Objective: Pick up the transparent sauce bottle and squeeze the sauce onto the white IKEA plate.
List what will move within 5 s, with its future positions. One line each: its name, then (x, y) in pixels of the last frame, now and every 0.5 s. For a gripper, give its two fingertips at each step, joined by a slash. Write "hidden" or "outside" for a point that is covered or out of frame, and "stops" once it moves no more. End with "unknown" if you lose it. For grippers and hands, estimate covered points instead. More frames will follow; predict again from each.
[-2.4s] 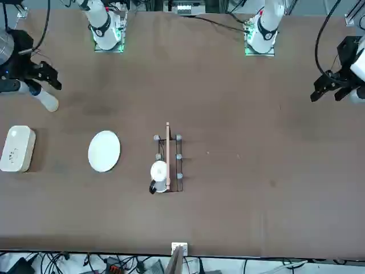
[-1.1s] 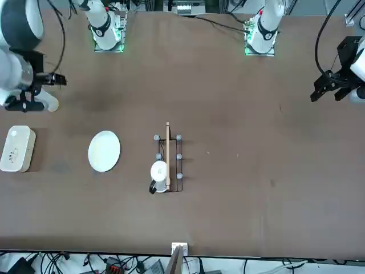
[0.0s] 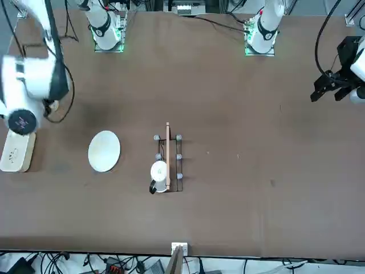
transparent sauce bottle with blue cap: (43, 96) (43, 96) (43, 96) (43, 96) (43, 96) (44, 97) (44, 98) (43, 106) (49, 118) (69, 127) (98, 132)
left gripper: (50, 110)/(35, 106) (22, 137)/(30, 118) (28, 126)/(50, 100) (39, 107)/(54, 95) (37, 104)/(51, 91) (37, 101)/(49, 89) (38, 102)/(49, 92) (38, 110)/(49, 101) (44, 124)/(54, 113) (65, 134)/(72, 121) (96, 139)/(99, 126)

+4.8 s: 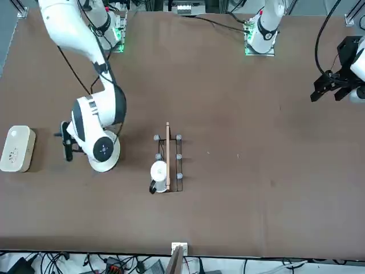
transparent sauce bottle with blue cap: (82, 131) (105, 131) (119, 130) (124, 132) (124, 135) (122, 135) (115, 139) (107, 139) (107, 135) (112, 132) (118, 130)
left gripper: (79, 138)/(84, 124) (105, 138)/(105, 125) (123, 137)/(116, 125) (128, 139)/(119, 127) (128, 140)/(119, 129) (127, 141)/(118, 129) (120, 144)/(110, 133) (114, 143)/(103, 132) (113, 139)/(102, 128) (118, 136)/(107, 126) (124, 134)/(113, 124)

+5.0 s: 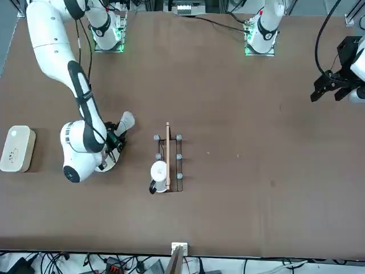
transparent sauce bottle with blue cap: (118, 130) (113, 137) (112, 138) hidden hidden hidden (80, 131) (63, 117) (45, 103) (42, 98) (43, 97)
left gripper: (124, 134)/(113, 124) (119, 141)/(108, 131) (117, 143)/(108, 131) (112, 144)/(110, 131) (103, 143)/(105, 129) (91, 140)/(95, 126) (79, 138)/(84, 123) (59, 123)/(67, 110) (40, 108)/(50, 97) (36, 103)/(47, 93) (37, 102)/(49, 92)

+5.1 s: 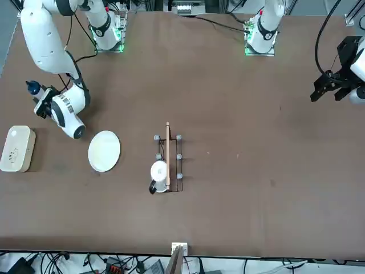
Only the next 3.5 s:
left gripper: (37, 102)/(49, 91) (35, 103)/(50, 88) (40, 109)/(56, 94) (39, 127)/(59, 112) (51, 132)/(75, 130) (61, 146)/(83, 144) (64, 143)/(77, 136) (64, 109)/(53, 107)

